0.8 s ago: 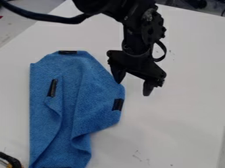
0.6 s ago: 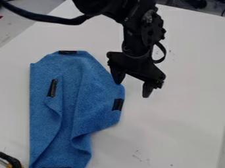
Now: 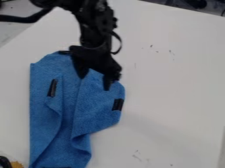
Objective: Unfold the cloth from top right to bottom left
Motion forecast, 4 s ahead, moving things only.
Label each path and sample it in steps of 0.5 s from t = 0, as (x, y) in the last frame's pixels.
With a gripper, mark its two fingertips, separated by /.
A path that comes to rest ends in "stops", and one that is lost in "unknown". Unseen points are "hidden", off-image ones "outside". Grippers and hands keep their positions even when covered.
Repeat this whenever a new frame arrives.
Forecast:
blue cloth with black tape tabs: (71, 106) (71, 106) (71, 106) (70, 106) (68, 105) (66, 105) (60, 105) (52, 104) (48, 104)
black robot gripper: (82, 78)/(106, 90) (53, 84)/(74, 93) (48, 88)/(65, 95) (39, 87)/(53, 92) (28, 84)/(37, 87) (17, 81)/(22, 82) outside outside outside

